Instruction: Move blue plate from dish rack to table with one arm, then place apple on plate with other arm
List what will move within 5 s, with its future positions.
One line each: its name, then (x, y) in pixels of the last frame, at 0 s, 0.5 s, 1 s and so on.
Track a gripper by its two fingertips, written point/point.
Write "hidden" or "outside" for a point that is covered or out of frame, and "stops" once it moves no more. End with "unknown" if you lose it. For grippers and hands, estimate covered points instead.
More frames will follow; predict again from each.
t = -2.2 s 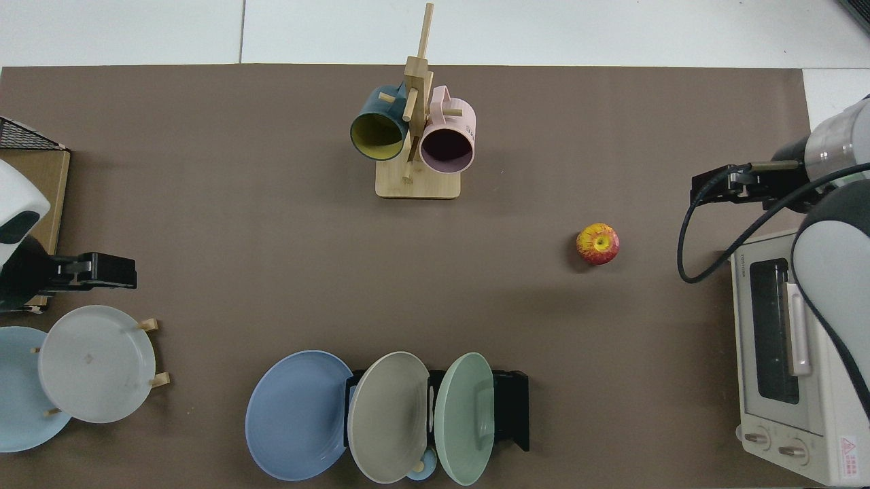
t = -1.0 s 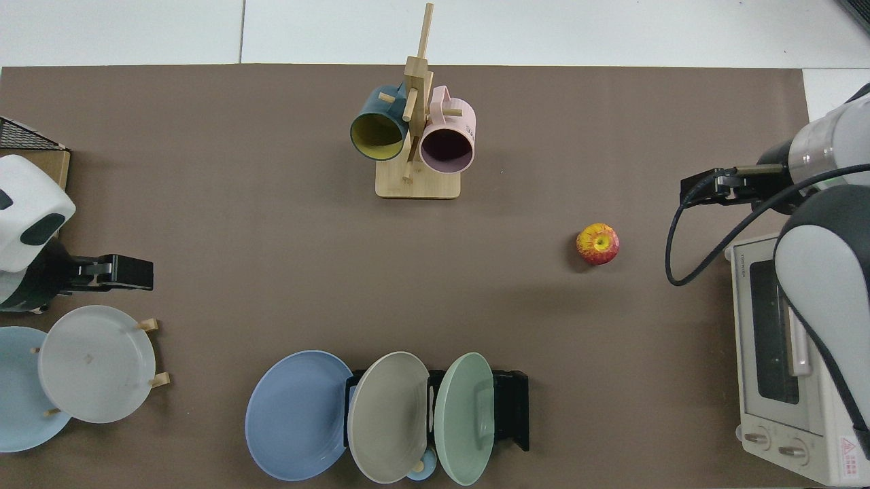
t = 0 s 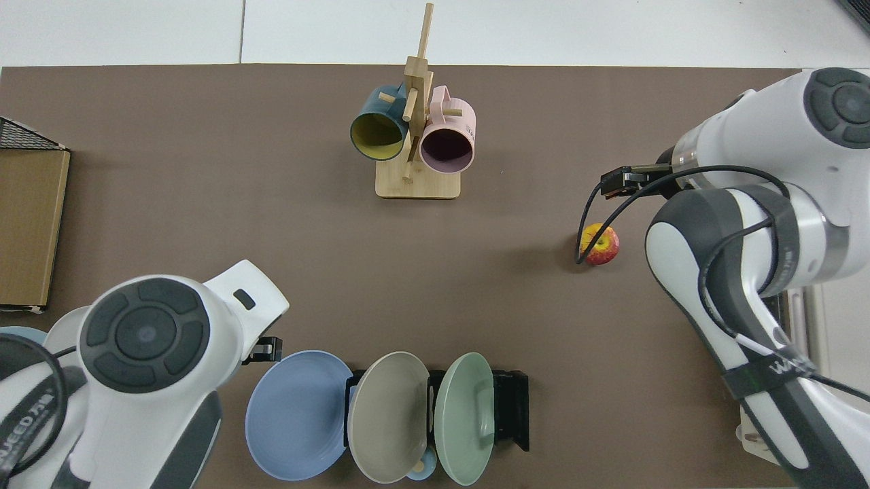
blue plate: (299, 414) (299, 414) (299, 414) (299, 413) (300, 412) (299, 403) (286, 355) (288, 267) (368, 249) (417, 265) (424, 276)
red and yellow apple: (597, 244) (597, 244) (597, 244) hidden hidden hidden (620, 236) (665, 234) (693, 241) (705, 246) (708, 249)
robot's left gripper: (256, 354)/(183, 354) (273, 374)/(206, 380) (278, 384)/(216, 388) (259, 387)/(244, 388) (256, 389)/(249, 390) (259, 397)/(254, 397) (222, 361)/(218, 361) (222, 272)/(218, 273) (324, 263)/(322, 264) (379, 290)/(376, 291) (380, 287)/(370, 291)
robot's right gripper: (666, 195)/(609, 194) (633, 219)/(584, 218) (624, 233)/(577, 233) (616, 242)/(570, 242) (610, 245)/(573, 245) (607, 242)/(571, 243) (631, 231)/(591, 232) (679, 229)/(633, 231) (708, 241)/(658, 245) (715, 248)/(665, 252) (718, 249)/(667, 253)

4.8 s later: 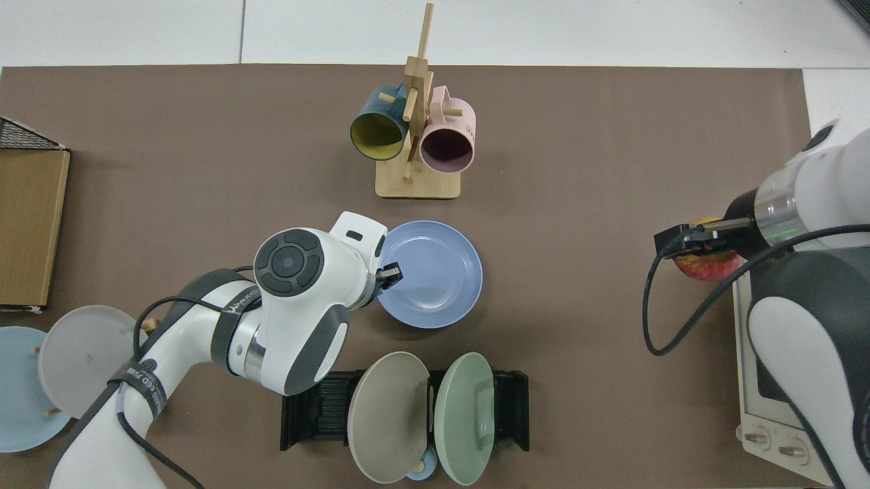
red and yellow apple: (708, 249) (708, 250) (690, 252) (595, 257) (478, 269) hidden hidden hidden (421, 283) stops
robot's left gripper: (379, 290)/(377, 291) (389, 282)/(357, 295) (349, 268)/(298, 288) (226, 261)/(158, 277) (141, 260)/(69, 268) (137, 253)/(61, 260) (136, 253)/(58, 262) (140, 254)/(63, 262) (147, 254)/(70, 262) (155, 254)/(80, 260) (154, 253)/(78, 260)
robot's right gripper: (718, 248)/(667, 252) (718, 249)/(667, 253) (710, 250)/(659, 255) (605, 254)/(556, 256) (485, 267)/(441, 265) (443, 278)/(405, 276) (446, 281)/(410, 279) (444, 280)/(396, 272) (503, 224)/(450, 219) (652, 173)/(593, 176) (781, 197)/(715, 202)

